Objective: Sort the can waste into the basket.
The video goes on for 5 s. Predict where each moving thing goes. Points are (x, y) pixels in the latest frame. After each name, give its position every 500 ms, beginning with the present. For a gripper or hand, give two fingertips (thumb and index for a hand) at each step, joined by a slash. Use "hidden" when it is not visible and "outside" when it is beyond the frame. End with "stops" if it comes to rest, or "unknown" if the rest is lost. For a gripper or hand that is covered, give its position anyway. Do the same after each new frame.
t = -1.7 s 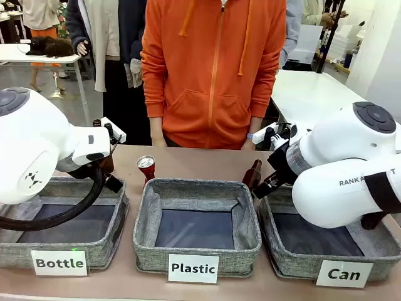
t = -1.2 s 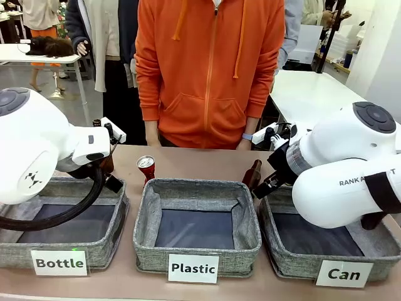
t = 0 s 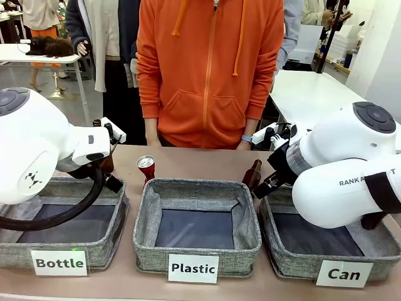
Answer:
brown glass bottle: (103, 149) (103, 149) (103, 149) (103, 149) (103, 149) (123, 138) (148, 124) (172, 111) (163, 113) (102, 161) (68, 208)
hand on the left: (161, 152)/(156, 161) (161, 152)/(156, 161) (161, 152)/(156, 161) (159, 151)/(154, 160) (157, 134)/(153, 144) (162, 122)/(159, 136) (169, 112)/(166, 132) (174, 104)/(181, 124) (151, 108)/(170, 126) (101, 148)/(92, 166) (82, 189)/(54, 197)
robot's left gripper: (119, 191)/(97, 176) (123, 173)/(101, 161) (18, 141)/(16, 142) outside outside outside outside outside outside outside outside
robot's right gripper: (275, 176)/(254, 191) (283, 160)/(259, 174) (355, 135)/(343, 130) outside outside outside outside outside (382, 167)/(372, 170) (381, 167)/(370, 171) (356, 161)/(349, 172)

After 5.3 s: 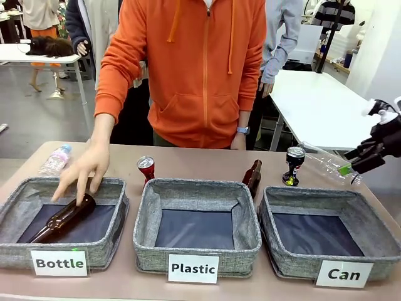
brown glass bottle: (251, 179) (251, 179) (251, 179) (251, 179) (250, 176) (247, 163) (243, 151) (236, 137) (219, 120) (189, 114) (150, 143)
hand on the left: (79, 204)/(53, 200) (104, 184)/(85, 185) (129, 164)/(118, 170) (146, 152)/(140, 161) (151, 152)/(146, 160) (154, 151)/(149, 160) (156, 151)/(151, 160) (162, 147)/(157, 157) (177, 132)/(177, 142) (182, 112)/(180, 130) (161, 132)/(148, 152)
hand on the right: (230, 151)/(233, 160) (227, 152)/(230, 160) (225, 152)/(228, 161) (225, 147)/(227, 156) (229, 137)/(228, 146) (236, 138)/(229, 147) (243, 139)/(229, 148) (245, 136)/(226, 145) (227, 118)/(211, 129) (213, 113)/(198, 129) (215, 124)/(205, 139)
robot's right gripper: (344, 155)/(338, 168) (320, 160)/(318, 172) (312, 161)/(312, 174) (307, 159)/(307, 172) (302, 160)/(301, 172) (296, 162)/(294, 173) (355, 151)/(357, 166) outside outside (399, 162)/outside (357, 158)/(362, 169)

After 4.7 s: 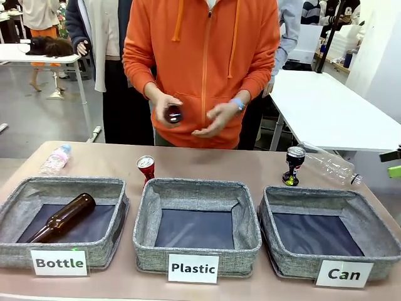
brown glass bottle: (174, 114) (135, 162) (96, 211) (90, 225) stops
crushed black can: (293, 166) (293, 166) (293, 166) (293, 166) (293, 166) (293, 166) (293, 166) (293, 166) (294, 166) (294, 166) (301, 157)
hand on the left: (182, 103)/(177, 125) (147, 151)/(129, 169) (112, 199)/(81, 213) (110, 208)/(76, 224) (116, 152)/(99, 160) (126, 143)/(116, 150) (138, 150)/(131, 159) (141, 152)/(135, 161) (142, 153)/(135, 162) (142, 154)/(136, 162) (150, 152)/(145, 161)
hand on the right: (209, 115)/(193, 133) (220, 130)/(213, 143) (231, 146)/(233, 152) (232, 149)/(235, 154) (228, 150)/(231, 158) (224, 151)/(227, 160) (220, 152)/(223, 161) (220, 153)/(223, 161) (221, 153)/(224, 162) (222, 153)/(226, 162) (221, 149)/(226, 156)
robot's right gripper: (381, 157)/(388, 169) (341, 160)/(344, 169) (321, 163)/(321, 171) (306, 168)/(305, 176) (300, 165)/(298, 173) (298, 165)/(295, 173) (300, 164)/(296, 172) (297, 161)/(292, 170) (291, 161)/(287, 169) (285, 161)/(283, 166) (285, 154)/(285, 154)

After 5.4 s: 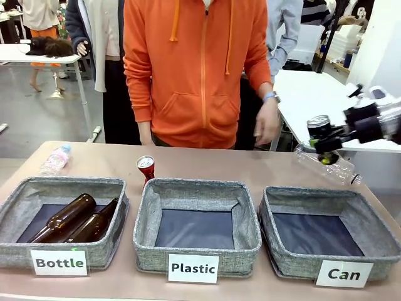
crushed black can: (323, 140) (370, 185) (370, 194) (366, 197) (348, 215) (321, 245) stops
large clear plastic bottle: (328, 165) (327, 165) (320, 163) (262, 140) (230, 136) (215, 145) (207, 189) (199, 228) stops
hand on the left: (155, 152)/(150, 161) (154, 151)/(149, 161) (155, 151)/(149, 161) (158, 151)/(153, 161) (158, 150)/(153, 160) (157, 149)/(152, 159) (156, 148)/(151, 157) (155, 147)/(150, 156) (153, 148)/(148, 158) (148, 150)/(142, 159) (143, 150)/(137, 159)
hand on the right: (256, 135)/(257, 145) (322, 154)/(341, 156) (318, 163)/(339, 166) (266, 131)/(268, 154) (239, 127)/(234, 157) (229, 140)/(227, 172) (222, 171)/(227, 195) (215, 191)/(207, 199) (219, 137)/(214, 136) (220, 139)/(220, 142) (220, 153)/(224, 161)
robot's right gripper: (308, 149)/(308, 149) (370, 217)/(370, 217) (370, 219)/(370, 219) (365, 208)/(371, 220) (361, 198)/(372, 219) (357, 193)/(368, 216) (339, 160)/(348, 163) (334, 136)/(352, 114) (331, 139)/(347, 120) stops

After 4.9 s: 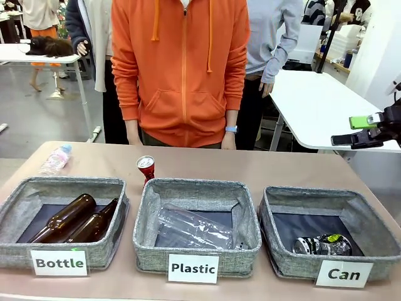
small plastic bottle with blue cap: (55, 161) (55, 161) (55, 161) (55, 161) (57, 161) (89, 142) (152, 143) (193, 179) (195, 204) (189, 209) (189, 209)
hand on the left: (143, 150)/(137, 159) (142, 150)/(136, 159) (145, 149)/(139, 158) (157, 132)/(154, 139) (94, 158)/(74, 162) (95, 140)/(70, 152) (154, 134)/(126, 153) (197, 164)/(171, 182) (204, 160)/(180, 171) (185, 143)/(171, 149) (167, 143)/(161, 149)
hand on the right: (221, 152)/(224, 161) (220, 154)/(223, 163) (221, 155)/(224, 164) (228, 155)/(231, 164) (232, 154)/(235, 163) (233, 155)/(236, 164) (235, 155)/(238, 164) (238, 154)/(241, 163) (237, 154)/(240, 163) (232, 155)/(235, 163) (227, 154)/(230, 163)
robot's left gripper: outside outside/(37, 218) (53, 147)/(71, 152) (72, 148)/(77, 135) (53, 141)/(54, 129) outside outside outside (61, 135)/(49, 113) (30, 131)/(16, 111) outside

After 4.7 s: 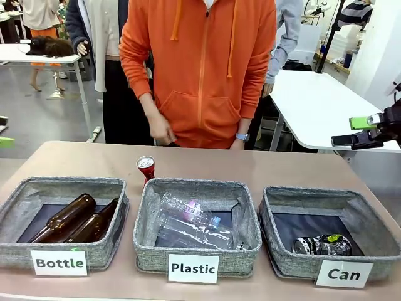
brown glass bottle: (64, 219) (64, 219) (64, 219) (64, 219) (64, 219) (66, 219) (79, 220) (87, 222) stops
brown glass bottle: (92, 226) (92, 226) (92, 226) (92, 226) (92, 226) (95, 226) (106, 225) (110, 226) stops
grey fabric basket labelled Bottle: (60, 223) (60, 223) (60, 223) (60, 223) (60, 223) (61, 223) (66, 222) (70, 222) stops
hand on the left: (175, 140)/(168, 144) (162, 145)/(156, 151) (150, 150)/(144, 159) (150, 150)/(145, 159) (153, 150)/(147, 159) (162, 150)/(157, 159) (169, 150)/(164, 159) (167, 150)/(161, 159) (164, 150)/(158, 159) stops
hand on the right: (229, 155)/(232, 164) (225, 154)/(228, 162) (220, 152)/(223, 161) (223, 153)/(226, 162) (228, 153)/(231, 162) (237, 154)/(240, 163) (241, 154)/(245, 163) (239, 155)/(242, 164) stops
robot's left gripper: (6, 143)/(2, 121) outside (50, 171)/(65, 147) (109, 170)/(112, 150) (112, 169)/(114, 149) (126, 182)/(127, 163) (134, 181)/(136, 164) (132, 175)/(134, 159) (142, 176)/(142, 161) (147, 180)/(148, 166) (151, 180)/(150, 166)

